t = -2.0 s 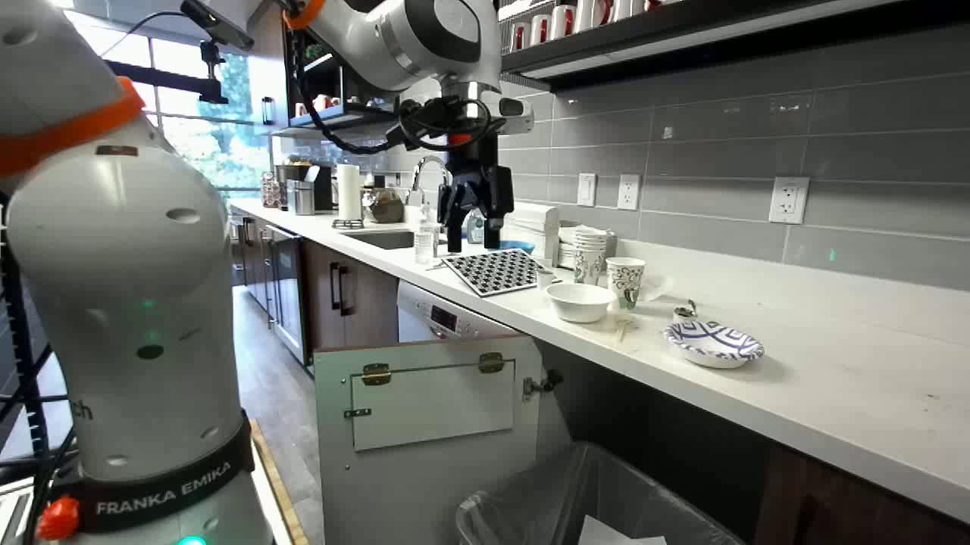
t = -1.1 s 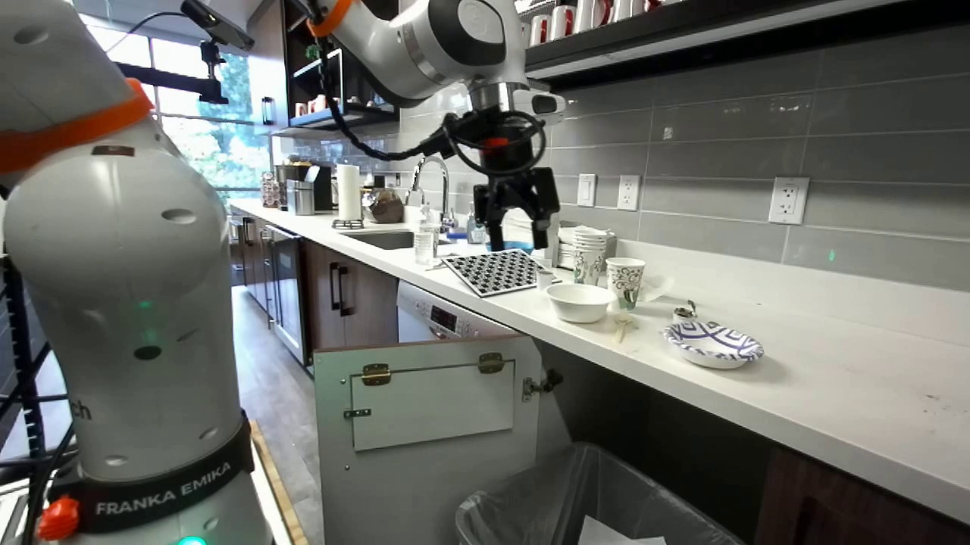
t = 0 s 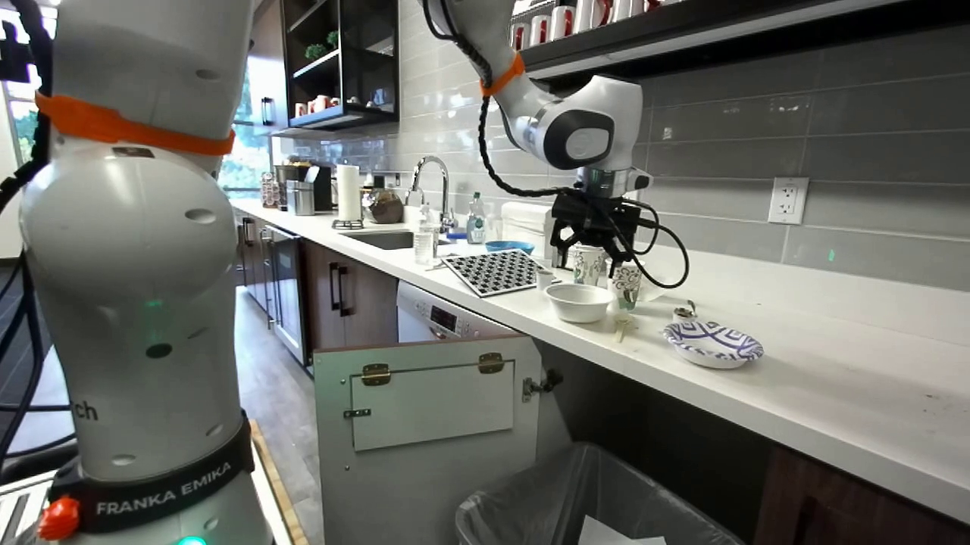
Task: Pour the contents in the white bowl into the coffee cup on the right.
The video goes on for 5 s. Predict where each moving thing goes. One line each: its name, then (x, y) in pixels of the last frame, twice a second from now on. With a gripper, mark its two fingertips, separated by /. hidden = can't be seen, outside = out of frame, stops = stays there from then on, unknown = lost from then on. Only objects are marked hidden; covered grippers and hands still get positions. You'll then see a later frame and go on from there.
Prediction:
white bowl: (580, 301) (580, 301) (580, 301) (580, 301) (580, 301) (580, 301) (582, 300) (577, 300) (572, 285) (574, 257) (575, 229)
gripper: (609, 275)/(566, 266) (611, 276)/(568, 267) (619, 281)/(577, 274) (629, 289)/(587, 281) (633, 299)/(592, 291) (625, 307)/(599, 302) (618, 307)/(612, 306) (612, 305)/(609, 304) (600, 294)/(597, 293) (594, 261)/(591, 261) (598, 220)/(595, 220)

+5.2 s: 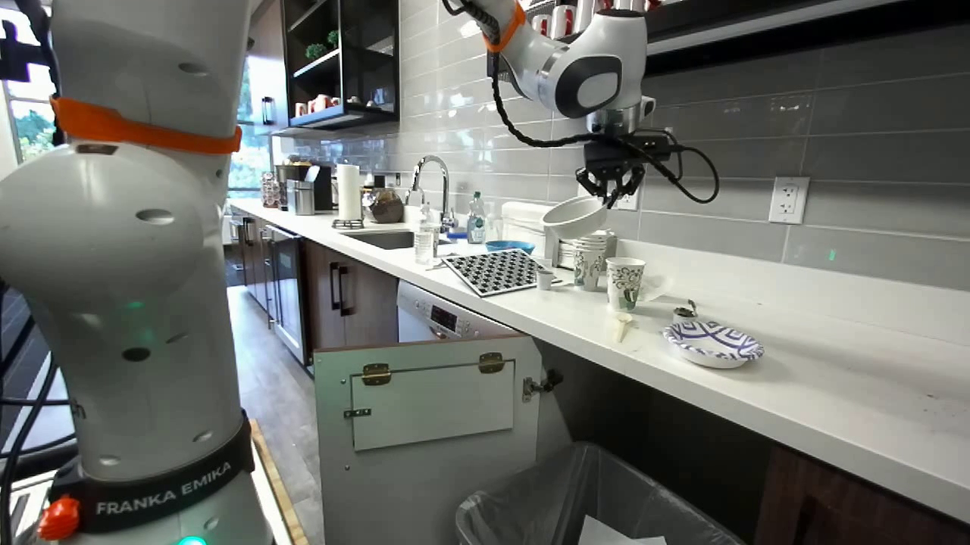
white bowl: (576, 218) (589, 214) (602, 210) (614, 206) (621, 209) (628, 210) stops
gripper: (608, 210)/(605, 210) (633, 197)/(630, 198) (642, 194)/(639, 195) (642, 187)/(639, 188) (646, 188)/(644, 190) (653, 185)/(650, 187) (655, 187)/(653, 189) (656, 187)/(653, 189) (651, 182)/(649, 185) (649, 179)/(647, 182) (645, 177)/(643, 180)

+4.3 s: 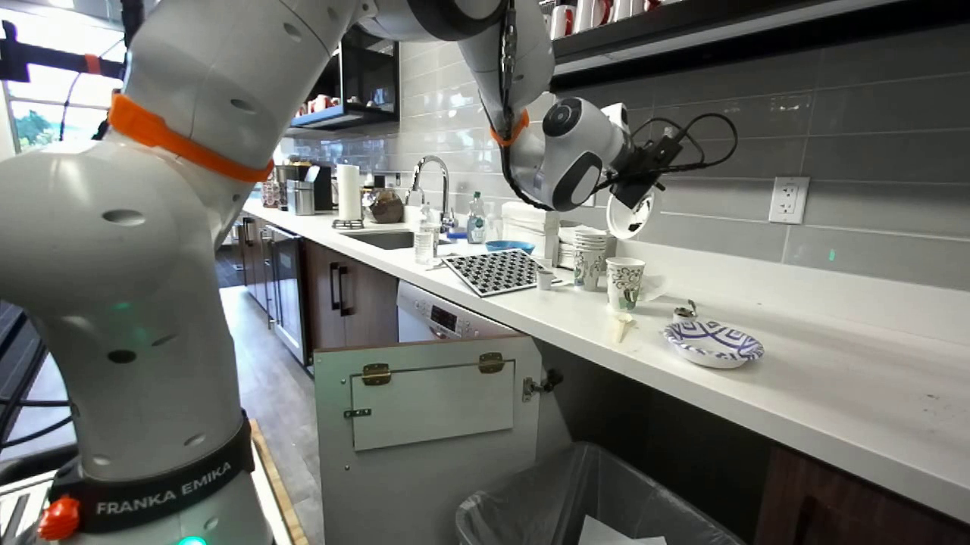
white bowl: (630, 212) (630, 211) (630, 211) (630, 210) (628, 207) (625, 203) (623, 200) (625, 197) (626, 195) (627, 191) (629, 187)
gripper: (649, 180)/(647, 182) (648, 177)/(647, 180) (640, 177)/(639, 180) (639, 174)/(638, 177) (633, 167)/(632, 170) (629, 161)/(628, 164) (630, 160)/(629, 163) (634, 156)/(633, 159) (630, 158)/(629, 161) (628, 148)/(628, 151) (630, 149)/(630, 152)

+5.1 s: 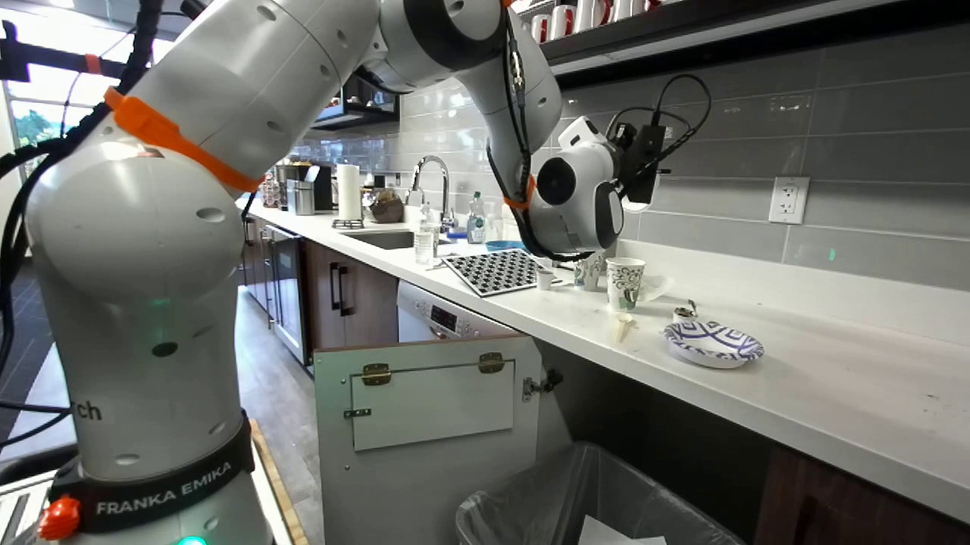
white bowl: (629, 186) (630, 184) (629, 180) (619, 172) (607, 173) (594, 183) (577, 206) (561, 228) (564, 239) (563, 245) (567, 253)
gripper: (630, 149)/(630, 152) (629, 150)/(629, 153) (626, 143)/(625, 146) (620, 135)/(619, 138) (620, 139)/(619, 142) (607, 148)/(605, 151) (608, 176)/(605, 178) (583, 211)/(580, 212) (592, 221)/(590, 222) (590, 239)/(587, 239) (599, 254)/(596, 254)

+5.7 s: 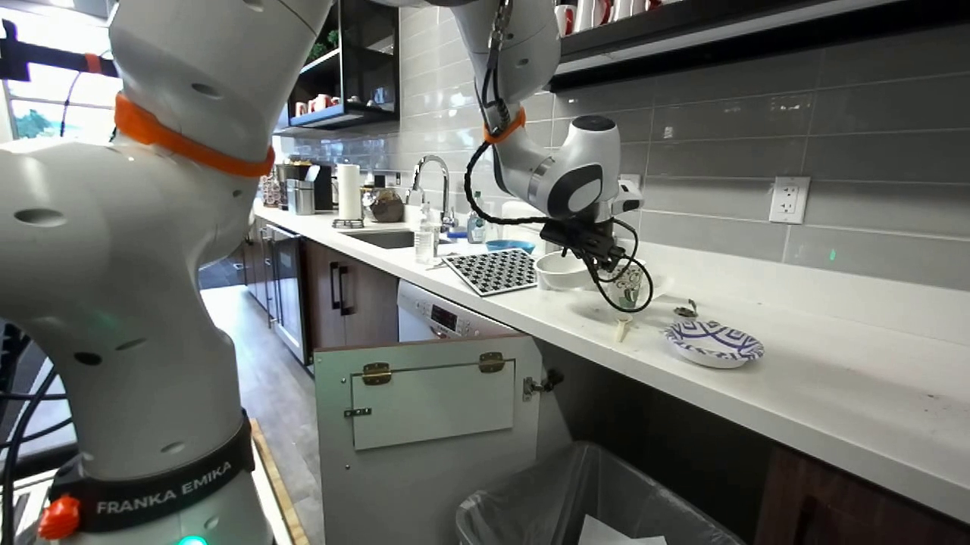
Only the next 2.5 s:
white bowl: (565, 271) (556, 286) stops
gripper: (594, 275)/(591, 274) (583, 290)/(581, 289) (582, 294)/(575, 291) (592, 290)/(565, 280) (590, 266)/(554, 259) (578, 253)/(541, 249)

